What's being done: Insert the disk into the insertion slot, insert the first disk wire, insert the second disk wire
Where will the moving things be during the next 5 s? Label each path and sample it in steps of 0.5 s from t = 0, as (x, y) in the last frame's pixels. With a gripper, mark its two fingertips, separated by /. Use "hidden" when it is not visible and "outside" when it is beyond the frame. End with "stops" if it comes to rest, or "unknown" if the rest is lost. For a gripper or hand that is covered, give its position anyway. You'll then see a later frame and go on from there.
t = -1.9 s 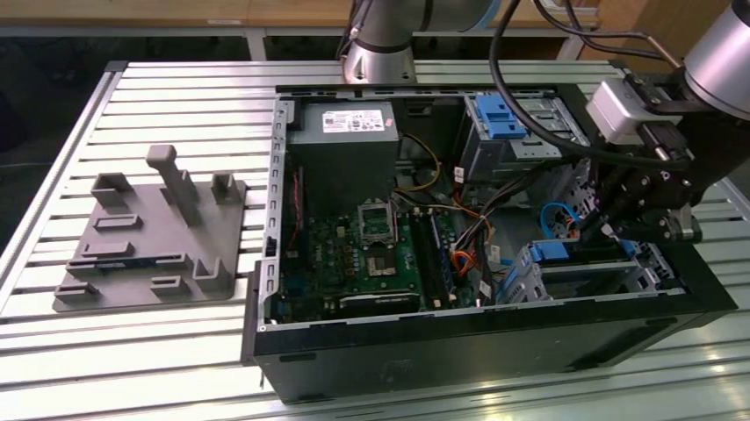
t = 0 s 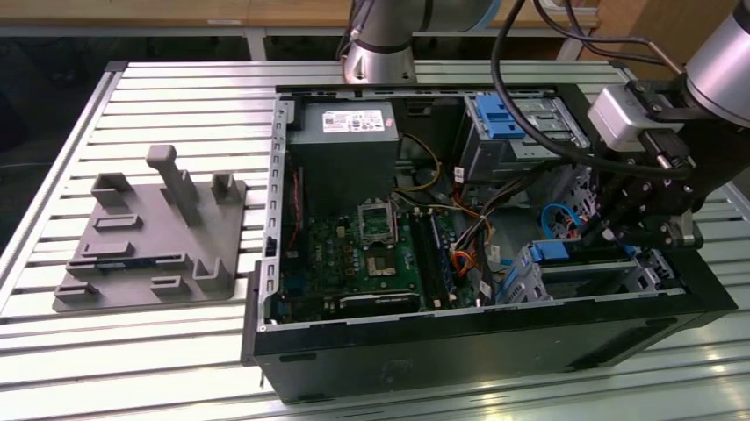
gripper: (589, 240)/(591, 245) (588, 241)/(591, 246) (587, 242)/(590, 248) (587, 244)/(589, 249) (586, 240)/(592, 251) (590, 234)/(597, 245) (600, 221)/(607, 233) (611, 205)/(618, 217) (622, 191)/(630, 203) (632, 189)/(632, 189) (632, 188)/(632, 189)

